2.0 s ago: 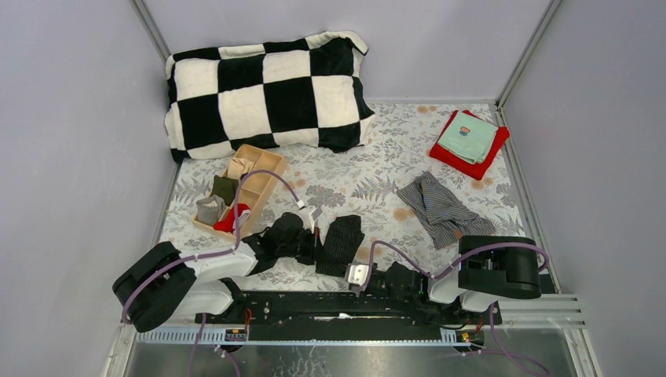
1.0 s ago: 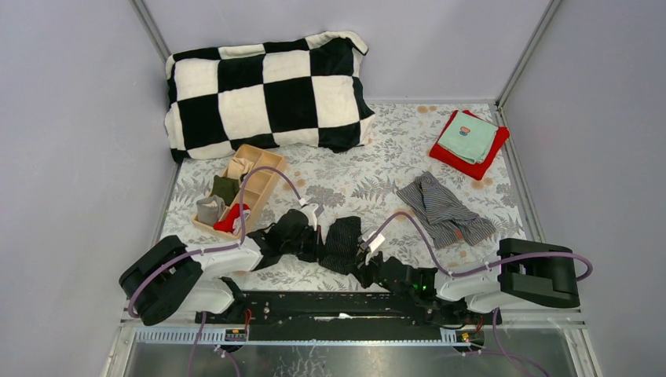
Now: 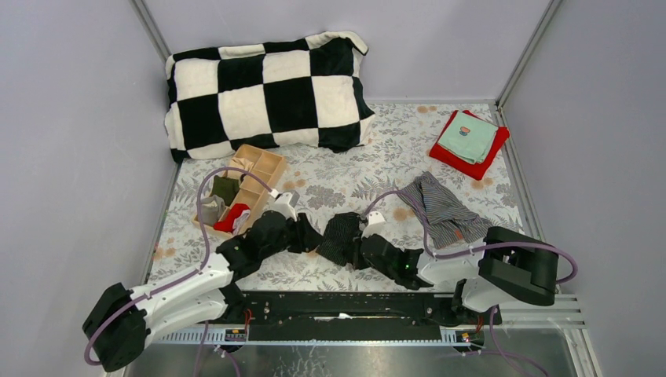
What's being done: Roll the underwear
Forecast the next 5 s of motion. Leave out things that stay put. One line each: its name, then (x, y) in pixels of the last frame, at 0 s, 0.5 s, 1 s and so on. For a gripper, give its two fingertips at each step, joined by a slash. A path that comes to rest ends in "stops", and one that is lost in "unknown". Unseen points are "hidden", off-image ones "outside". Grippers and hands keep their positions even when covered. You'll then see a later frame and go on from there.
robot's left gripper: (316, 237)/(324, 238) (326, 243)/(327, 243) (328, 243)/(328, 243) (331, 239)/(331, 239) (333, 238)/(333, 238) (333, 238)/(333, 238) (333, 238)/(333, 238) (331, 239)/(331, 239) (310, 218)/(310, 218) (309, 225)/(309, 225) (313, 228)/(313, 228)
robot's right gripper: (347, 251)/(347, 251) (344, 249)/(344, 249) (344, 249)/(344, 249) (351, 247)/(367, 239) (355, 257)/(354, 235) (354, 261)/(344, 244) (348, 259)/(340, 247) stops

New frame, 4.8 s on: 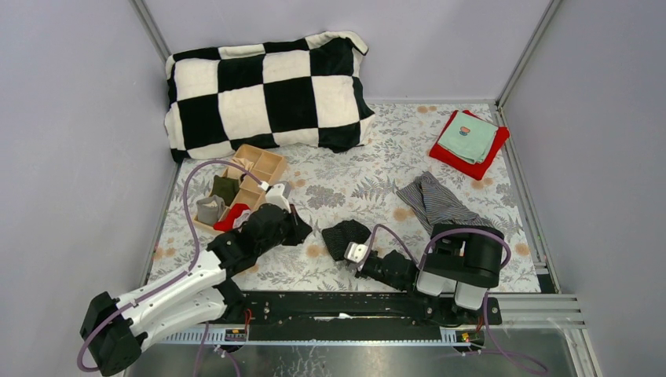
black pinstriped underwear: (344, 240) (353, 240) (345, 243) (334, 246) (330, 248) (325, 246) (321, 246) (321, 246) (321, 246) (320, 247) (313, 255)
robot's left gripper: (312, 228)/(312, 228) (317, 230)/(317, 230) (318, 228)/(318, 228) (325, 237)/(325, 237) (330, 251)/(330, 251) (322, 248)/(322, 248) (317, 248)/(317, 248) (317, 248)/(317, 248) (317, 249)/(317, 249) (315, 249)/(315, 249) (308, 228)/(308, 228)
robot's right gripper: (340, 252)/(340, 252) (350, 247)/(350, 247) (348, 251)/(348, 251) (329, 267)/(329, 266) (337, 267)/(336, 265) (352, 270)/(345, 255) (345, 272)/(340, 255) (326, 276)/(321, 259) (330, 265)/(326, 253) (330, 260)/(330, 260) (322, 273)/(322, 272)

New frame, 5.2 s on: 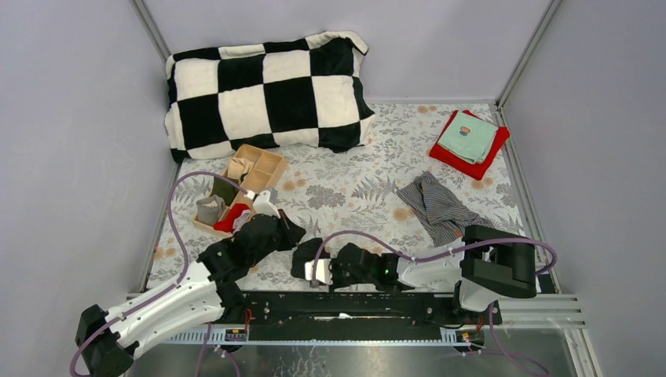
robot's left gripper: (305, 230)/(305, 230) (299, 235)/(299, 235) (297, 237)/(297, 237) (307, 243)/(307, 243) (310, 250)/(310, 250) (311, 249)/(311, 249) (312, 249)/(312, 249) stops
robot's right gripper: (321, 273)/(321, 272) (318, 273)/(318, 272) (317, 269)/(317, 268) (321, 264)/(321, 264) (319, 263)/(324, 262) (323, 256)/(332, 254) (328, 251)/(338, 248) (331, 241)/(340, 233) (332, 281)/(325, 261) (327, 266)/(319, 250) (323, 258)/(323, 258)

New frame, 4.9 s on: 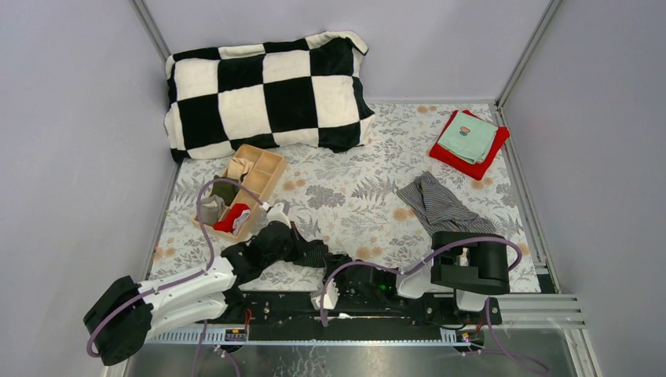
robot's left gripper: (312, 245)/(312, 245) (310, 233)/(310, 233) (309, 253)/(309, 253) (313, 251)/(313, 251) (313, 250)/(313, 250) (313, 250)/(313, 250) (306, 247)/(306, 247) (288, 236)/(294, 234) (288, 247)/(300, 242) (289, 258)/(305, 249) (296, 257)/(311, 247)
robot's right gripper: (324, 259)/(323, 257) (319, 264)/(319, 264) (320, 264)/(320, 264) (324, 274)/(323, 258) (316, 276)/(316, 255) (316, 269)/(316, 251) (319, 262)/(319, 261) (316, 268)/(316, 266) (312, 264)/(314, 262) stops

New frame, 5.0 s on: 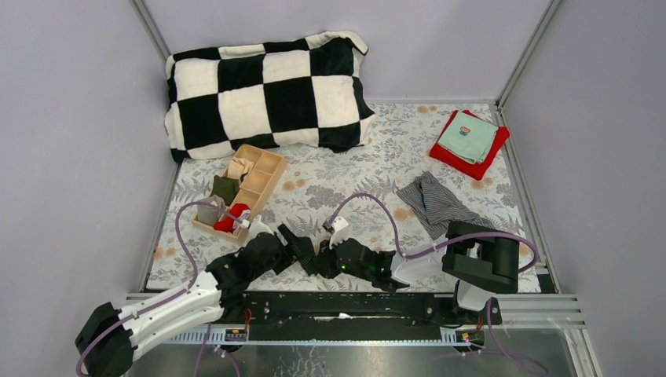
black pinstriped underwear: (305, 254) (306, 254) (307, 253) (310, 249) (313, 243) (319, 233) (325, 239) (320, 209) (309, 164) (307, 155) (307, 155)
robot's left gripper: (297, 257)/(311, 247) (302, 255)/(313, 247) (306, 253)/(314, 248) (309, 251)/(313, 249) (318, 237)/(320, 237) (325, 225)/(324, 231) (330, 245)/(328, 255) (328, 181)/(330, 189) (306, 146)/(310, 148) stops
robot's right gripper: (310, 263)/(312, 262) (313, 262)/(314, 262) (312, 262)/(314, 261) (311, 263)/(321, 258) (329, 242)/(343, 231) (333, 246)/(344, 219) (327, 263)/(329, 224) (332, 222)/(348, 188) (309, 189)/(334, 160) (299, 175)/(326, 150) (309, 166)/(315, 160)

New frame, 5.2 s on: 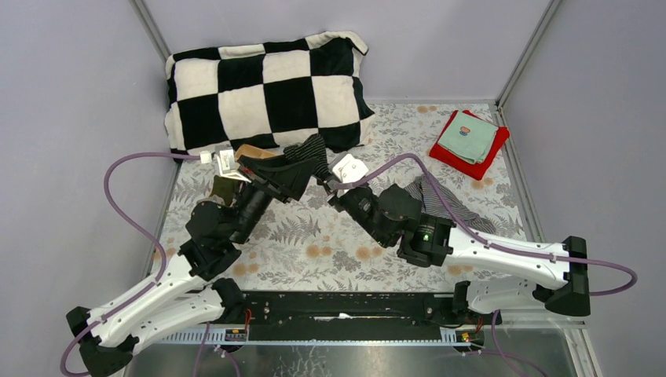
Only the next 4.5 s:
black pinstriped underwear: (307, 155) (353, 128) (357, 134) (349, 135) (342, 135) (342, 136) (340, 140) (339, 145) (336, 152) (330, 162)
robot's left gripper: (302, 152)/(315, 157) (282, 161)/(305, 158) (300, 154)/(320, 153) (327, 132)/(340, 117) (325, 138)/(336, 121) (323, 140)/(334, 124) (324, 141)/(336, 124) (326, 142)/(338, 126) (328, 146)/(338, 135) (331, 146)/(332, 145)
robot's right gripper: (318, 167)/(320, 164) (365, 134)/(371, 131) (365, 145)/(371, 141) (349, 143)/(355, 137) (342, 145)/(347, 139) (347, 141)/(351, 136) (345, 141)/(349, 135) (342, 150)/(345, 144) (339, 158)/(342, 151) (335, 169)/(338, 161)

